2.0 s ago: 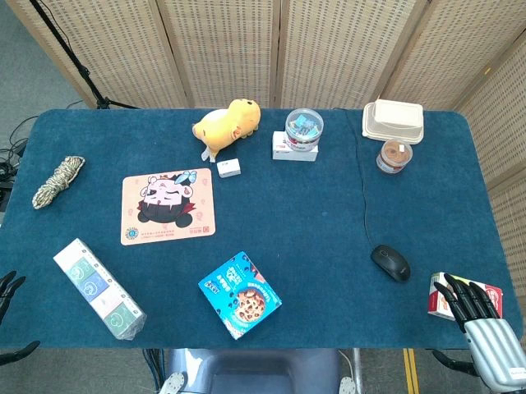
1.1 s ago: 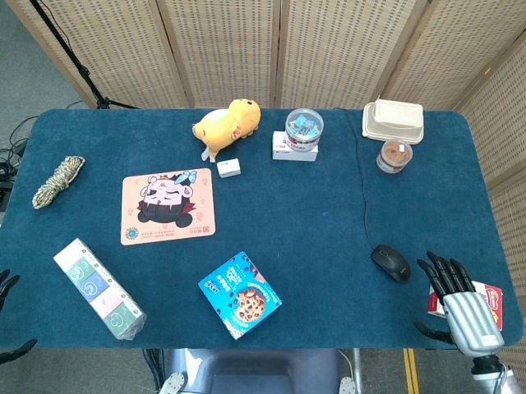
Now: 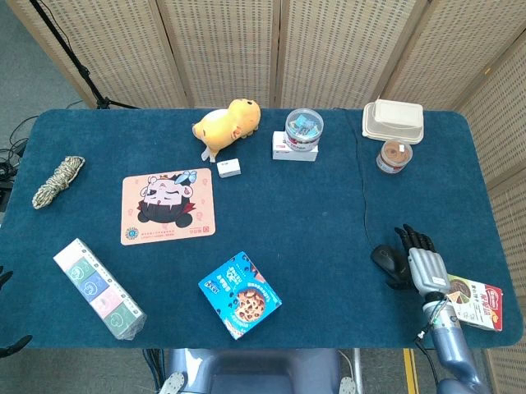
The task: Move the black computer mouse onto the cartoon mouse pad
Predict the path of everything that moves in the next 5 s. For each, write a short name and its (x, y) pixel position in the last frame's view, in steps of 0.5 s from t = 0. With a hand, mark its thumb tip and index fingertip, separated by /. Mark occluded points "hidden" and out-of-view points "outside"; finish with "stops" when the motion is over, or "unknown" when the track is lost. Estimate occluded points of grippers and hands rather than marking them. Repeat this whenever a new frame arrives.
black computer mouse: (390, 263) (390, 263) (389, 261) (365, 253) (301, 241) (268, 236) stops
left robot hand: (31, 337)/(12, 273) (33, 336)/(14, 272) (35, 336)/(16, 272) (34, 335)/(15, 272) (28, 337)/(8, 272) (29, 334)/(11, 269) (27, 332)/(9, 267) (36, 328)/(21, 262) (66, 309)/(64, 246) (130, 272)/(150, 216) (199, 243)/(237, 201)
right robot hand: (387, 282)/(395, 229) (382, 280)/(393, 228) (381, 272)/(384, 245) (359, 266)/(360, 237) (298, 257)/(294, 224) (266, 250)/(259, 218) (265, 250)/(256, 209) (288, 247)/(278, 195) (360, 250)/(356, 193) (428, 275)/(438, 215) (465, 284)/(486, 224)

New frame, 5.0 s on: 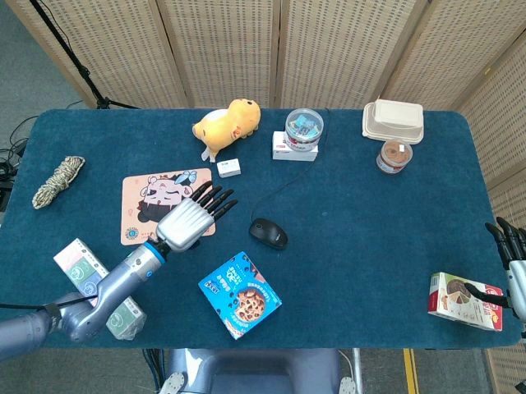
black computer mouse: (269, 233) (269, 233) (269, 233) (269, 233) (271, 231) (260, 219) (211, 197) (169, 193) (169, 207) (167, 211) (163, 211)
left robot hand: (199, 243)/(237, 201) (234, 237)/(270, 199) (261, 239)/(285, 209) (272, 244)/(296, 215) (272, 242)/(290, 223) (259, 231)/(276, 211) (209, 210)/(225, 192) (165, 207)/(181, 189) (168, 221)/(182, 206) (164, 224)/(181, 207) (155, 220)/(182, 193)
right robot hand: (465, 284)/(486, 224) (463, 284)/(482, 223) (463, 283)/(483, 222) (462, 283)/(482, 222) (463, 283)/(484, 223) (459, 285)/(480, 224) (453, 288)/(470, 228) (448, 290)/(461, 230) (443, 291)/(456, 233) (443, 290)/(459, 231) (444, 290)/(461, 230)

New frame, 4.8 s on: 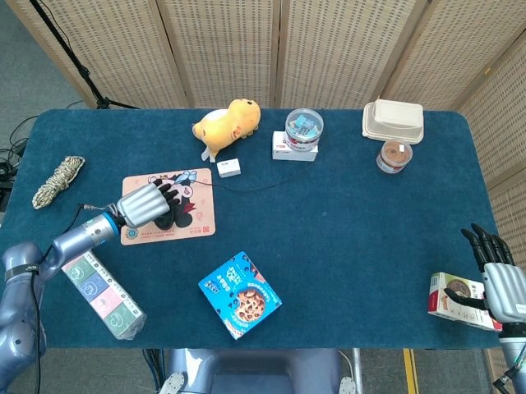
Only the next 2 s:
left robot hand: (159, 224)/(179, 201) (150, 215)/(186, 181) (127, 219)/(134, 171) (99, 256)/(87, 201) (53, 295)/(34, 237)
right robot hand: (445, 289)/(462, 230) (444, 291)/(460, 231) (438, 297)/(451, 237) (435, 303)/(444, 241) (441, 307)/(453, 243)

